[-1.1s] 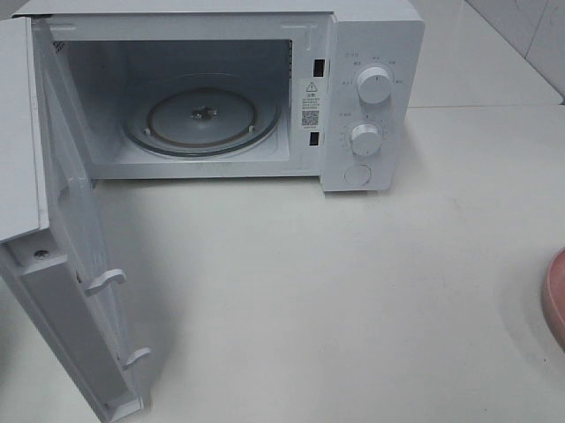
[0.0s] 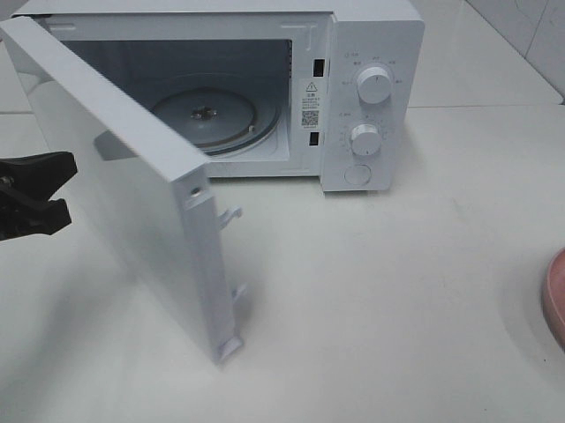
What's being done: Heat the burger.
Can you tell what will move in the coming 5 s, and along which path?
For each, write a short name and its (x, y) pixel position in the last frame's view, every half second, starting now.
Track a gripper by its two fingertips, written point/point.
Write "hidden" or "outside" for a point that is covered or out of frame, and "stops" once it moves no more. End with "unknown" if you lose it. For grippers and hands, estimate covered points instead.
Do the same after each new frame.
white microwave door: (124, 181) (176, 134) (180, 113) (180, 114) (180, 109) stops
black robot gripper: (74, 163)/(69, 213) (133, 142)/(140, 185) (196, 118)/(216, 148) (256, 92)/(284, 113) (281, 80)/(312, 100) (287, 79)/(319, 96) (236, 115)/(283, 133) (156, 172)/(230, 199) (65, 192)/(139, 222) (0, 172)/(49, 197) outside

